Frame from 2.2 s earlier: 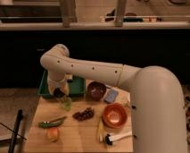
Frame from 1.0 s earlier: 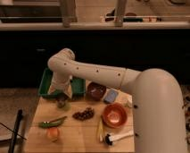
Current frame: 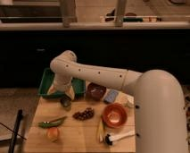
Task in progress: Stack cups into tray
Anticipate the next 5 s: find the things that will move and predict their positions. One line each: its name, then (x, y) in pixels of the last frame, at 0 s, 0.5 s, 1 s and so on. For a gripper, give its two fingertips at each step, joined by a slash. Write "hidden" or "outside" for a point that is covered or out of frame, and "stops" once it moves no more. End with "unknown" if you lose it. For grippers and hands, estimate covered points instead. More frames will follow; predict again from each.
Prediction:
small black cup: (66, 102) (66, 102) (66, 102) (66, 102) (66, 102) (66, 102) (65, 102) (65, 100) (64, 98) (65, 96) (65, 94)
translucent green cup: (66, 104) (66, 104) (66, 104) (66, 104) (66, 104) (66, 104) (66, 104) (66, 103) (66, 101) (66, 100) (65, 98)
robot's right gripper: (71, 100)/(49, 97) (72, 102)/(51, 98) (75, 104)/(59, 101) (75, 104)/(64, 102) (75, 105)/(64, 102) (74, 105)/(63, 103) (73, 107)/(62, 104) (70, 108)/(65, 106) (69, 107)/(67, 106) (70, 105)/(68, 105) (70, 104)/(69, 103)

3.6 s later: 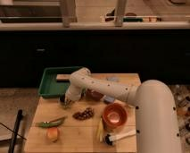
small black cup: (64, 99) (64, 97) (65, 95) (65, 93) (65, 91) (65, 89) (65, 87) (65, 85) (64, 84) (64, 81) (64, 78)
translucent green cup: (66, 103) (66, 101) (66, 99) (65, 97) (65, 95) (65, 93) (65, 91) (65, 90) (65, 89) (65, 86) (65, 83)
robot's right gripper: (69, 107)/(66, 106) (69, 107)/(68, 106) (70, 105)/(69, 105) (70, 103)/(69, 103) (71, 98)/(70, 98) (70, 96)/(69, 96) (70, 94)/(69, 94) (70, 93)/(68, 93) (70, 92)/(68, 92) (69, 89)/(68, 89) (70, 86)/(69, 85)

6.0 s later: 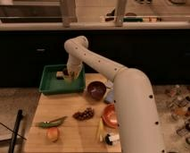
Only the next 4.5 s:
small black cup: (67, 72) (68, 73) (66, 74) (66, 75) (66, 76) (67, 77) (68, 79) stops
translucent green cup: (68, 76) (69, 76) (67, 78) (67, 79) (66, 79) (67, 80) stops
robot's right gripper: (73, 80)/(72, 79) (73, 80)/(72, 80) (72, 80)/(71, 80) (71, 82)/(70, 82) (72, 83)/(67, 82) (76, 83)/(63, 82) (77, 83)/(63, 81) (76, 83)/(64, 81) (78, 82)/(65, 80) (79, 78)/(64, 76)

